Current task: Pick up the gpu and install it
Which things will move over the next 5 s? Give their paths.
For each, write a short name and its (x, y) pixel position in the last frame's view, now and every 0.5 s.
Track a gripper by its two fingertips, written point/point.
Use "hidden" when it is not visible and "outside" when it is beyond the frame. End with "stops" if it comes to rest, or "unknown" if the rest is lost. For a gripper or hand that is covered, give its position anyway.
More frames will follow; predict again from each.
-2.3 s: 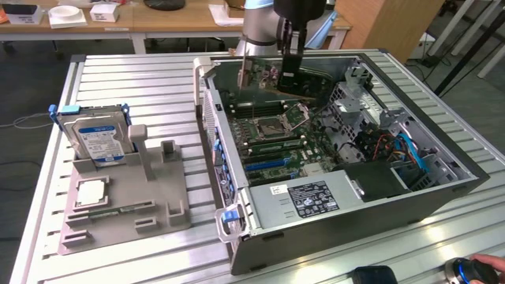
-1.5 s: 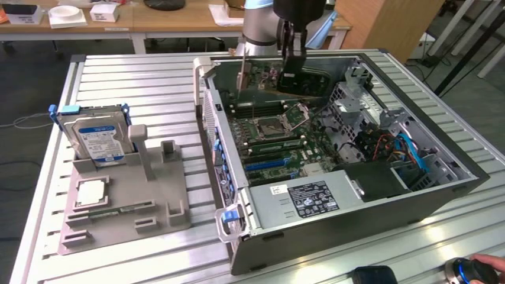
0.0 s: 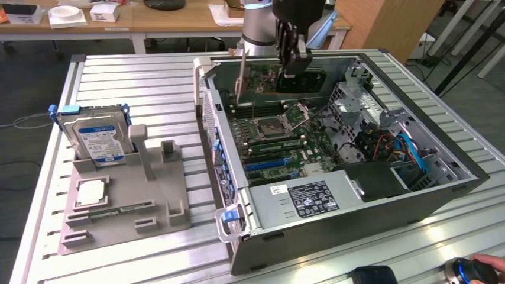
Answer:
graphics card: (283, 80) (285, 81) (286, 82) (287, 83) (289, 85) (290, 87) (291, 90) (293, 94) (293, 97) (293, 101) (293, 104)
gripper: (282, 79)/(284, 86) (281, 79)/(284, 86) (283, 80)/(286, 87) (287, 81)/(290, 88) (289, 83)/(292, 91) (291, 86)/(294, 94) (292, 89)/(295, 96) (293, 92)/(297, 100) (295, 97)/(299, 105) (296, 100)/(299, 108) (295, 103)/(298, 111)

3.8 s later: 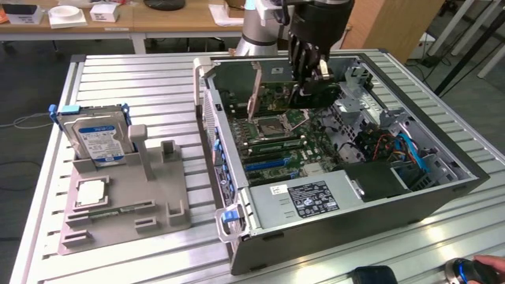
graphics card: (294, 96) (293, 99) (293, 102) (292, 105) (292, 108) (292, 111) (291, 114) (290, 117) (290, 120) (289, 123) (288, 125)
gripper: (294, 95)/(298, 103) (296, 99)/(299, 107) (295, 102)/(299, 110) (295, 104)/(298, 112) (294, 107)/(297, 115) (293, 110)/(297, 118) (293, 112)/(296, 120) (292, 115)/(296, 123) (292, 118)/(295, 125) (291, 120)/(295, 128) (291, 123)/(294, 131)

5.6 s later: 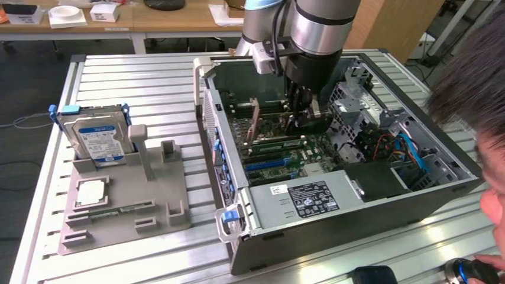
graphics card: (288, 126) (287, 127) (286, 127) (286, 127) (286, 128) (286, 129) (286, 131) (285, 132) (283, 134) (282, 136) (281, 139)
gripper: (291, 123)/(294, 131) (290, 124)/(294, 132) (288, 125)/(291, 132) (288, 125)/(291, 133) (289, 125)/(292, 133) (289, 126)/(292, 134) (288, 128)/(291, 136) (287, 129)/(290, 137) (285, 131)/(288, 139) (283, 133)/(286, 141) (283, 135)/(286, 143)

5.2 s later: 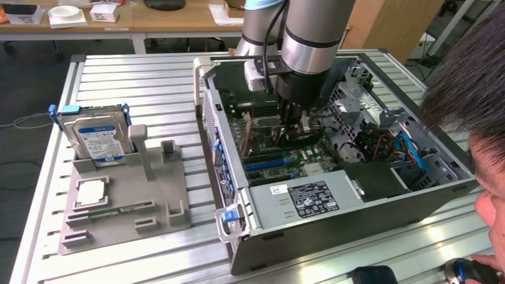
graphics card: (280, 140) (279, 141) (278, 143) (276, 144) (275, 146) (274, 147) (273, 148) stops
gripper: (283, 136)/(286, 143) (281, 138)/(284, 146) (280, 140)/(283, 148) (277, 142)/(280, 150) (276, 143)/(279, 151) (276, 145)/(278, 153) (275, 146)/(278, 154) stops

